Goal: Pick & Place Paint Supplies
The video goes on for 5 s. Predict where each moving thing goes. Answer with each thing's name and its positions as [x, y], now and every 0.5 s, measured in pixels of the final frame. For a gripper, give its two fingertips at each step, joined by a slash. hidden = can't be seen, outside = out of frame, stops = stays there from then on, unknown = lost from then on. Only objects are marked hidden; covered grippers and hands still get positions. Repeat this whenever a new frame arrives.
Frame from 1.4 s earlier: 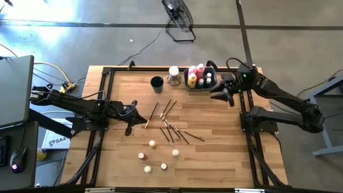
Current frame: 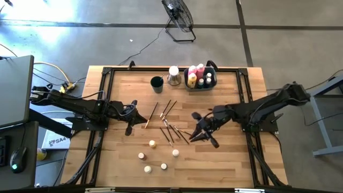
robot's left gripper: [148, 121]/[147, 122] [148, 123]/[148, 124] [148, 121]/[148, 122] [150, 131]/[150, 131] [151, 135]/[151, 135] stops
robot's right gripper: [191, 141]/[190, 140] [188, 144]/[187, 142] [188, 144]/[187, 142] [188, 144]/[187, 142] [188, 144]/[187, 142] [185, 140]/[185, 138] [185, 140]/[185, 138] [183, 141]/[183, 141] [178, 153]/[178, 153] [176, 154]/[176, 154] [177, 155]/[175, 147]

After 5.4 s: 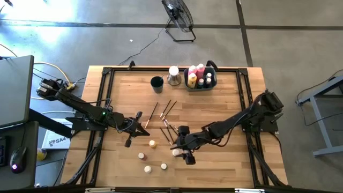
small pink paint bottle with white cap: [176, 153] [176, 153] [176, 153] [176, 153] [176, 153] [176, 153] [177, 152] [181, 142] [191, 119] [202, 96] [208, 85]
robot's right gripper: [176, 156]/[174, 145] [176, 158]/[174, 147] [176, 158]/[174, 147] [175, 159]/[173, 149] [175, 158]/[173, 150] [174, 156]/[173, 152] [175, 156]/[174, 152] [179, 144]/[179, 139] [191, 119]/[192, 115] [202, 93]/[204, 89] [206, 82]/[209, 79]

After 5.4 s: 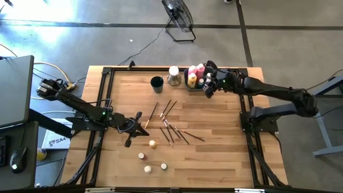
small pink paint bottle with white cap: [207, 85] [208, 85] [212, 82] [214, 78] [212, 78] [205, 80] [205, 80] [206, 84] stops
robot's right gripper: [205, 82]/[208, 80] [206, 83]/[208, 81] [209, 81]/[212, 78] [212, 76]/[214, 74] [212, 75]/[215, 73] [208, 78]/[210, 76] [208, 80]/[211, 77] [210, 82]/[213, 79] [213, 75]/[215, 73] [203, 93]/[203, 90] [188, 98]/[188, 97]

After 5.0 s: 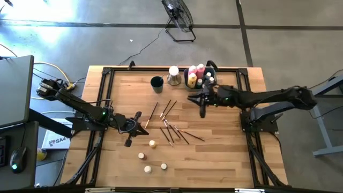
robot's right gripper: [188, 98]/[188, 97] [180, 102]/[180, 102] [180, 102]/[180, 102] [185, 104]/[185, 104] [199, 103]/[199, 103] [203, 99]/[203, 99] [202, 93]/[202, 93] [203, 89]/[203, 89] [202, 91]/[202, 91] [205, 89]/[205, 89] [205, 86]/[205, 86]

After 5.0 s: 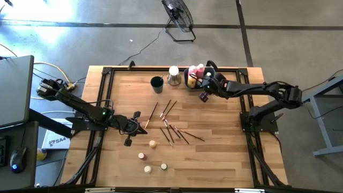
robot's left gripper: [148, 133]/[147, 134] [147, 133]/[147, 134] [147, 133]/[147, 134] [147, 134]/[147, 134] [147, 134]/[147, 134] [147, 134]/[147, 134] [147, 134]/[147, 134] [148, 134]/[147, 134] [147, 135]/[147, 135] [143, 140]/[142, 140] [145, 137]/[144, 140]
robot's right gripper: [205, 86]/[205, 86] [204, 86]/[204, 86] [203, 102]/[203, 102] [207, 108]/[207, 108] [196, 108]/[196, 108] [191, 108]/[191, 108] [190, 111]/[190, 111] stops

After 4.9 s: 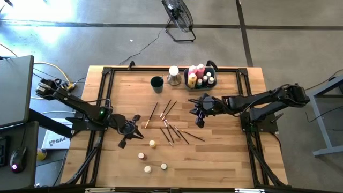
robot's left gripper: [144, 138]/[143, 139] [149, 134]/[145, 143] [151, 136]/[147, 145] [154, 139]/[150, 148] [155, 139]/[151, 148] [157, 140]/[152, 149] [157, 139]/[154, 147] [156, 140]/[154, 146] stops

